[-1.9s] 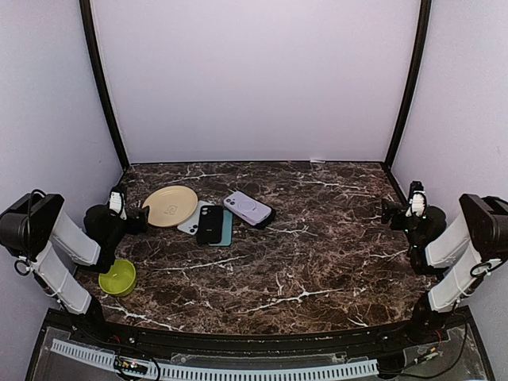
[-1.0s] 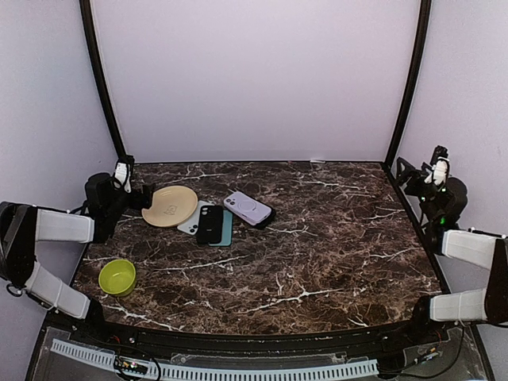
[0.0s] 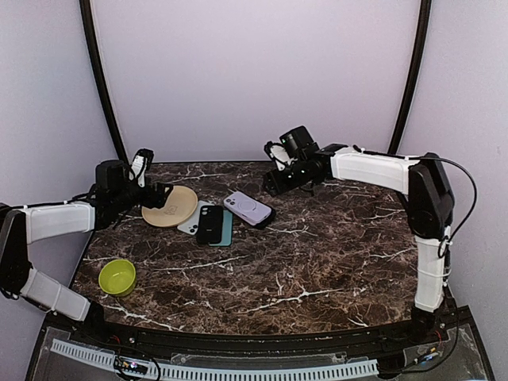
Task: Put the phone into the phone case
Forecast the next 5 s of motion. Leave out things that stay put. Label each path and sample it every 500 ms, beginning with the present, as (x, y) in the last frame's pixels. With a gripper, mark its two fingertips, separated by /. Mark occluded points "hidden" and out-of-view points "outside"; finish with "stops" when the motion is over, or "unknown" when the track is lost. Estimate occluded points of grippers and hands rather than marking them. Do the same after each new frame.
teal phone: (221, 227) (221, 227) (221, 227) (221, 227) (221, 227) (221, 227) (217, 227) (217, 227) (217, 227) (223, 225) (231, 223)
black phone case: (210, 224) (210, 224) (210, 224) (210, 224) (210, 224) (210, 224) (210, 224) (210, 224) (210, 224) (219, 219) (226, 215)
robot's left gripper: (151, 180)/(172, 187) (158, 185)/(179, 192) (173, 190)/(190, 196) (187, 216)/(203, 220) (180, 217)/(197, 222) (164, 201)/(181, 203) (164, 198)/(180, 200) (188, 231)/(194, 232) (190, 241)/(194, 241) (207, 228)/(214, 229) (228, 226)/(235, 228)
robot's right gripper: (266, 187)/(284, 180) (271, 205)/(283, 200) (269, 210)/(280, 206) (253, 215)/(266, 209) (231, 231)/(245, 224) (234, 241)/(248, 232) (226, 236)/(243, 227) (235, 231)/(248, 227) (245, 220)/(257, 216) (246, 219)/(258, 214) (265, 213)/(283, 208)

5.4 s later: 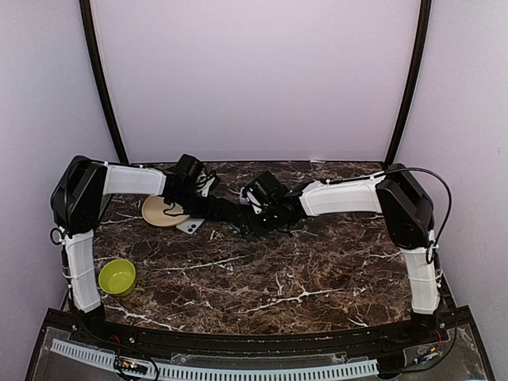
teal phone: (238, 221) (240, 222) (240, 223) (240, 223) (240, 223) hidden hidden (260, 264) (260, 264) (259, 262) (249, 254)
black phone case: (231, 213) (231, 213) (232, 214) (233, 215) (233, 215) (233, 215) (236, 220) (246, 240) (248, 249) (246, 247) (228, 228)
robot's left gripper: (213, 217)/(224, 218) (206, 209)/(222, 211) (205, 211)/(220, 214) (200, 208)/(215, 211) (201, 213)/(215, 216) (203, 214)/(217, 216) (202, 209)/(216, 211) stops
robot's right gripper: (244, 232)/(270, 220) (240, 235)/(264, 222) (241, 233)/(259, 224) (265, 255)/(280, 245) (240, 240)/(267, 228) (238, 236)/(261, 228) (241, 241)/(261, 233) (262, 275)/(282, 264) (274, 282)/(288, 274) (267, 274)/(272, 271) (242, 245)/(248, 242)

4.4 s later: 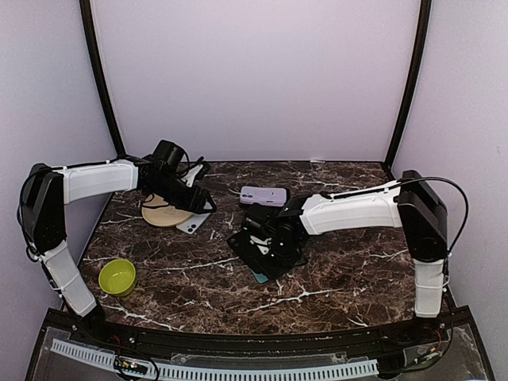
teal phone: (260, 264) (251, 255) (244, 249) (243, 248) (253, 252) (275, 264) (283, 269) (282, 269) (281, 270) (280, 270) (281, 277)
black phone case: (248, 249) (231, 230) (226, 222) (226, 221) (232, 227) (245, 240) (252, 246) (252, 246) (251, 246) (250, 246) (251, 250)
robot's right gripper: (270, 276)/(275, 273) (248, 251)/(254, 248) (236, 237)/(262, 226) (227, 250)/(257, 240) (237, 254)/(259, 246) (281, 282)/(299, 270) (274, 277)/(300, 259) (270, 273)/(295, 258) (273, 272)/(292, 260) (268, 271)/(287, 260) (270, 279)/(288, 269)

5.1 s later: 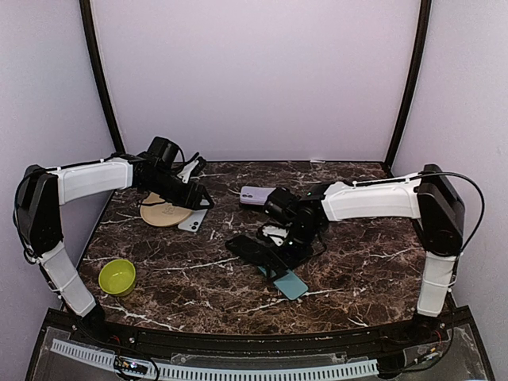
teal phone: (281, 278) (271, 275) (264, 265) (267, 251) (267, 245) (258, 258) (254, 263) (251, 267) (250, 270) (253, 258) (255, 247)
black phone case: (251, 251) (245, 254) (239, 256) (218, 250) (203, 247) stops
robot's left gripper: (199, 204)/(213, 206) (201, 205)/(214, 207) (206, 194)/(216, 198) (205, 191)/(214, 196) (212, 200)/(218, 211) (207, 198)/(203, 234) (227, 232)/(215, 266) (233, 242)/(223, 268) (234, 254)/(230, 264) (232, 254)/(231, 257) (234, 241)/(233, 244)
robot's right gripper: (270, 279)/(288, 269) (259, 274)/(275, 265) (253, 265)/(268, 256) (250, 233)/(267, 226) (259, 239)/(275, 229) (254, 266)/(258, 248) (248, 277)/(249, 258) (246, 278)/(247, 259) (245, 279)/(246, 261) (246, 266)/(250, 249) (249, 252)/(252, 243)

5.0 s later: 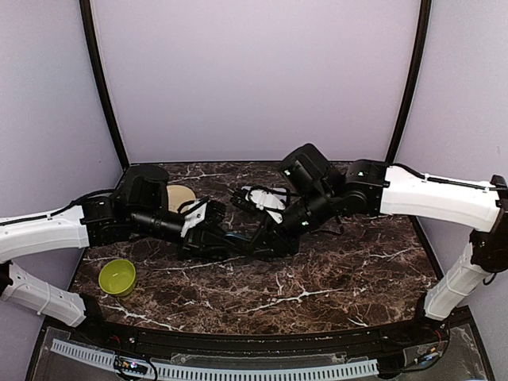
teal phone: (255, 247) (253, 249) (285, 239) (297, 241) (296, 245) (299, 240) (304, 232) (304, 231) (304, 231) (304, 229) (281, 242)
black phone case: (203, 247) (203, 247) (203, 247) (203, 247) (205, 248) (217, 256) (236, 266) (240, 268) (242, 270) (261, 275) (265, 275)
robot's left gripper: (234, 241)/(233, 245) (233, 225)/(233, 252) (210, 196)/(223, 206) (212, 234)/(218, 247) (217, 239)/(218, 245) (218, 243)/(218, 243) (232, 254)/(233, 255) (228, 245)/(237, 248) (216, 269)/(221, 272) (245, 284)/(249, 287) (232, 273)/(238, 276)
robot's right gripper: (249, 253)/(253, 242) (252, 247)/(253, 246) (294, 232)/(296, 231) (297, 239)/(298, 239) (296, 243)/(297, 242) (299, 238)/(300, 237) (303, 229)/(305, 228) (305, 228)/(306, 227) (304, 229)/(305, 228) (304, 227)/(305, 227) (282, 238)/(283, 238)

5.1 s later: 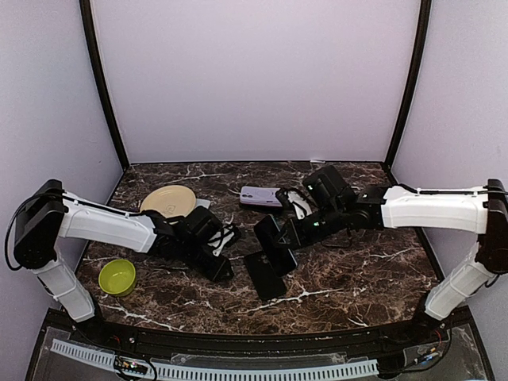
teal phone: (275, 245) (266, 264) (266, 270) stops
robot's left gripper: (226, 273)/(232, 277) (229, 275)/(235, 278) (242, 275)/(248, 280) (244, 276)/(249, 280) (246, 275)/(251, 279) (245, 275)/(251, 279) (246, 275)/(251, 279) (246, 275)/(252, 279) (244, 273)/(250, 278) (226, 265)/(232, 270) (205, 253)/(215, 258)
robot's right gripper: (276, 242)/(277, 242) (267, 262)/(268, 262) (266, 267)/(268, 267) (264, 266)/(265, 267) (265, 264)/(277, 264) (274, 263)/(288, 260) (279, 271)/(284, 270) (278, 273)/(281, 273) (281, 275)/(282, 275) (273, 273)/(283, 269) (250, 276)/(280, 264)

